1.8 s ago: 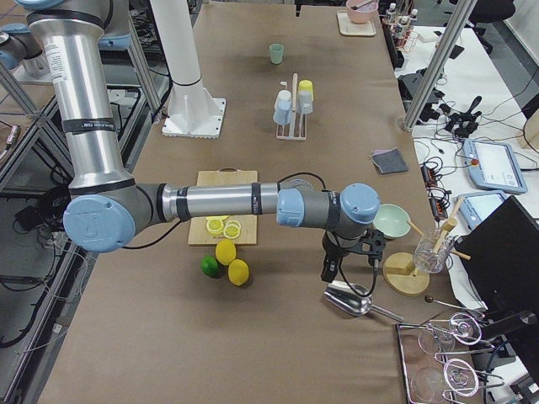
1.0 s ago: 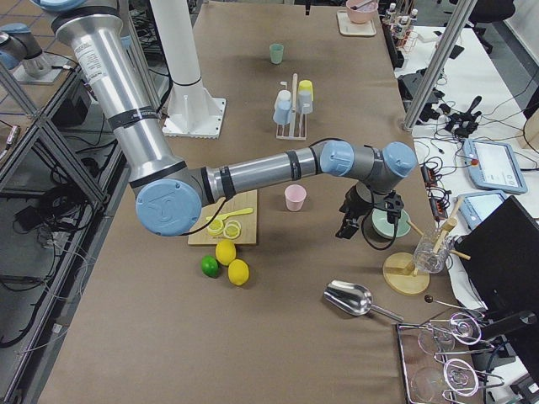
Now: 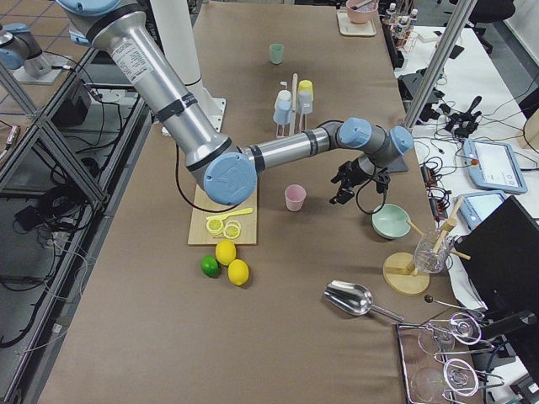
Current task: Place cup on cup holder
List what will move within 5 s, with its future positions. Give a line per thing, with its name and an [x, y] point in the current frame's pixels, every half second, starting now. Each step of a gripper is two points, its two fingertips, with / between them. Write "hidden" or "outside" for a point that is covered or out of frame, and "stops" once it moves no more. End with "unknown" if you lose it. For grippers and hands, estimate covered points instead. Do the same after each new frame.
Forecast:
pink cup: [295, 198] [295, 198] [295, 198] [295, 198] [295, 198] [295, 198] [295, 198] [295, 197] [294, 196] [294, 195] [303, 190]
robot's left gripper: [337, 2]/[338, 9] outside/[358, 3] outside/[344, 3] [329, 10]/[330, 20] [320, 21]/[320, 30] [308, 30]/[308, 39] [298, 38]/[298, 48] [292, 44]/[291, 53] [285, 48]/[284, 57] [280, 49]/[279, 59] [276, 51]/[274, 61]
robot's right gripper: [332, 184]/[331, 203] [321, 191]/[321, 210] [317, 191]/[317, 210] [314, 190]/[313, 208] [309, 189]/[309, 208] [304, 190]/[303, 209] [300, 192]/[298, 210] [297, 193]/[296, 211] [295, 193]/[293, 209] [294, 193]/[292, 207] [301, 188]/[300, 202]

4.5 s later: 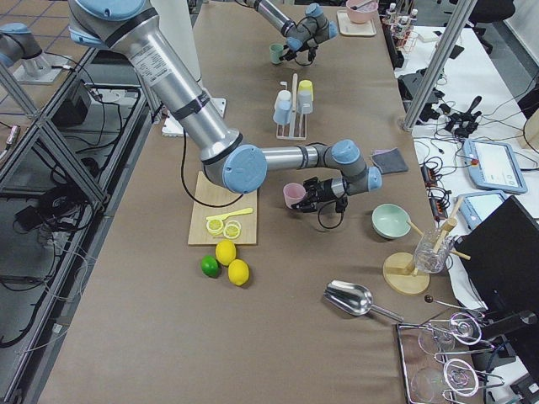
pink cup: [294, 195] [303, 190] [320, 176] hidden hidden [348, 137] [349, 131] [348, 121] [338, 111] [328, 101] [319, 93]
green cup: [276, 54] [276, 54] [276, 53] [283, 47] [294, 39] [318, 27] [340, 16] [350, 11] [331, 24] [312, 37] [295, 50]
robot's left gripper: [280, 49]/[279, 59] [276, 51]/[274, 61] [272, 55]/[271, 62] [275, 54]/[274, 61] [292, 44]/[293, 50] [317, 32]/[319, 36] [341, 26]/[343, 29] [362, 12]/[362, 11] [351, 2]/outside [327, 21]/[317, 17] [303, 54]/[292, 52]
robot's right gripper: [294, 193]/[292, 207] [302, 188]/[300, 202] [320, 171]/[321, 187] [332, 153]/[334, 170] [339, 132]/[342, 148] [343, 130]/[352, 141] [346, 124]/[360, 128] [340, 114]/[356, 114] [336, 95]/[351, 93] [319, 92]/[334, 89] [311, 91]/[325, 87]

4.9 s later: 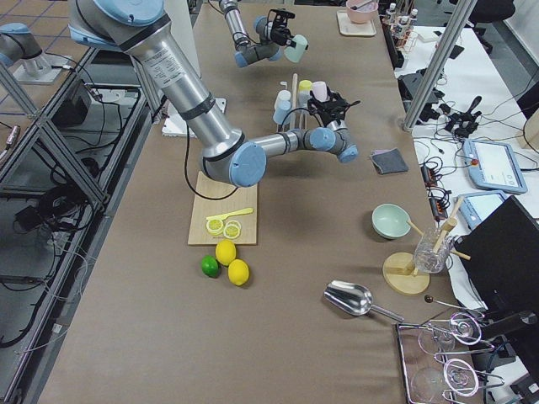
pink cup: [319, 93] [315, 92] [311, 92] [308, 98] [306, 109] stops
green cup: [296, 49] [293, 58] [290, 67] [287, 75] [285, 82] [283, 88] stops
robot's left gripper: [305, 50]/[294, 48] [298, 68]/[287, 67] [298, 71]/[288, 70] [298, 71]/[288, 71] [300, 69]/[287, 70] [309, 52]/[295, 54] [345, 27]/[337, 36] [366, 2]/[364, 15] outside/[360, 1] outside/[338, 11] [319, 6]/[315, 17]
robot's right gripper: [311, 91]/[325, 88] [310, 86]/[324, 82] [303, 89]/[318, 86] [301, 91]/[316, 89] [301, 91]/[321, 87] [308, 85]/[328, 81] [315, 83]/[332, 85] [330, 95]/[334, 107] [353, 100]/[344, 118] [338, 119]/[328, 140] [311, 131]/[302, 153]

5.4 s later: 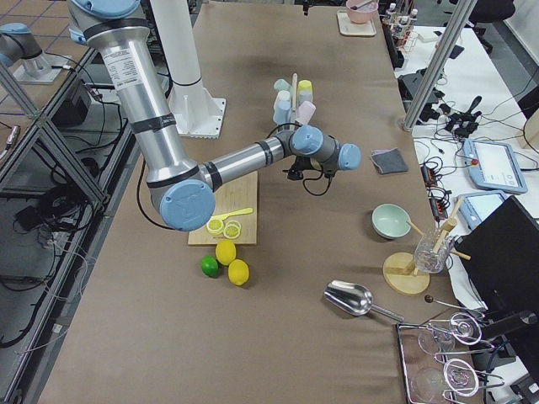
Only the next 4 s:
robot's left gripper: [309, 5]/[305, 15] [305, 8]/[302, 17] [304, 10]/[301, 18] [304, 10]/[303, 18] [301, 9]/[300, 16] [299, 8]/[298, 14] outside/[289, 3] outside/[293, 3] outside/[293, 3]
robot's right gripper: [290, 149]/[284, 171] [280, 175]/[279, 198] [279, 199]/[278, 224] [281, 230]/[281, 256] [292, 246]/[292, 274] [296, 250]/[296, 278] stops

